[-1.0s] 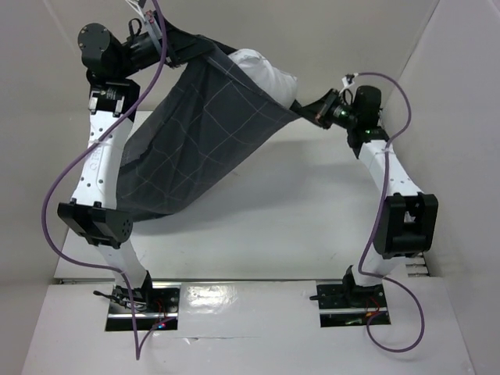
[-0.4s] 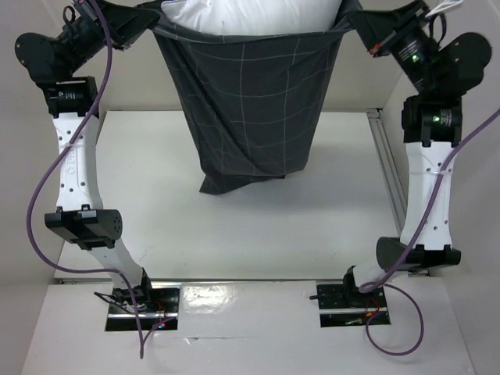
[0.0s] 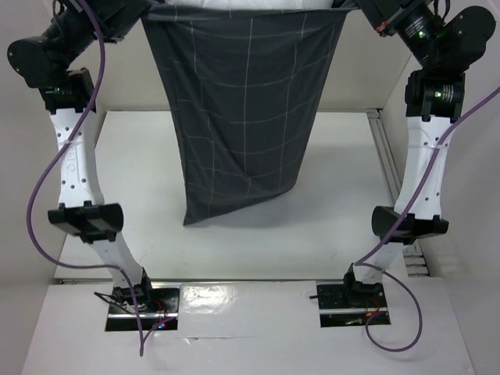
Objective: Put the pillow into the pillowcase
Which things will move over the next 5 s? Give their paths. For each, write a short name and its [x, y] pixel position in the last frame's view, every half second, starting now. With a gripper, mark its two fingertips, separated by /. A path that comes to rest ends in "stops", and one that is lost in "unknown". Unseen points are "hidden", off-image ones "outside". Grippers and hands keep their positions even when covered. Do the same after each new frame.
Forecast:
white pillow: [242, 92] [249, 108] [246, 80] [256, 98] [259, 126] [261, 89] [255, 83] [253, 76] [250, 137] [247, 95] [242, 95]
dark grey checked pillowcase: [242, 102] [249, 121] [246, 94] [255, 110] [259, 136] [260, 101] [255, 90] [253, 80] [250, 139] [247, 91] [242, 91]
robot's left gripper: outside [169, 42]/[169, 42] [141, 17]/[141, 17] [156, 15]/[156, 15] [164, 31]/[164, 31] [167, 15]/[167, 15] [194, 40]/[194, 40] [150, 4]/[150, 4] [170, 17]/[170, 17] [152, 40]/[152, 40] [144, 16]/[144, 16]
robot's right gripper: outside [337, 20]/[337, 20] [367, 2]/[367, 2] outside [377, 10]/[377, 10] outside [323, 29]/[323, 29] outside outside [350, 16]/[350, 16] outside

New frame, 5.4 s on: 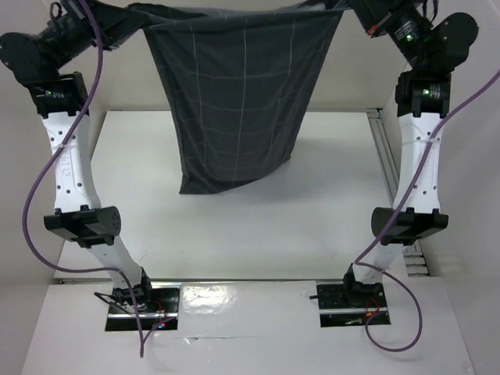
white pillow: [238, 95] [239, 106] [242, 120] [240, 151] [223, 102] [208, 112] [281, 189] [275, 193] [251, 201] stops
dark grey checked pillowcase: [238, 92] [239, 103] [242, 116] [240, 149] [223, 99] [210, 110] [284, 189] [276, 193] [252, 201] stops
robot's left gripper: [146, 14]/[146, 14] [147, 23]/[147, 23] [107, 10]/[107, 10] [107, 4]/[107, 4] outside [109, 43]/[107, 58] [160, 78]/[158, 80] [183, 155]/[189, 145] [182, 163]/[191, 154] [186, 205]/[202, 196] [193, 207]/[208, 197]
robot's right gripper: outside [344, 9]/[344, 9] outside outside outside [348, 52]/[348, 52] [328, 106]/[341, 117] [297, 152]/[321, 158] [253, 152]/[275, 157] [273, 151]/[299, 156] [285, 180]/[310, 187]

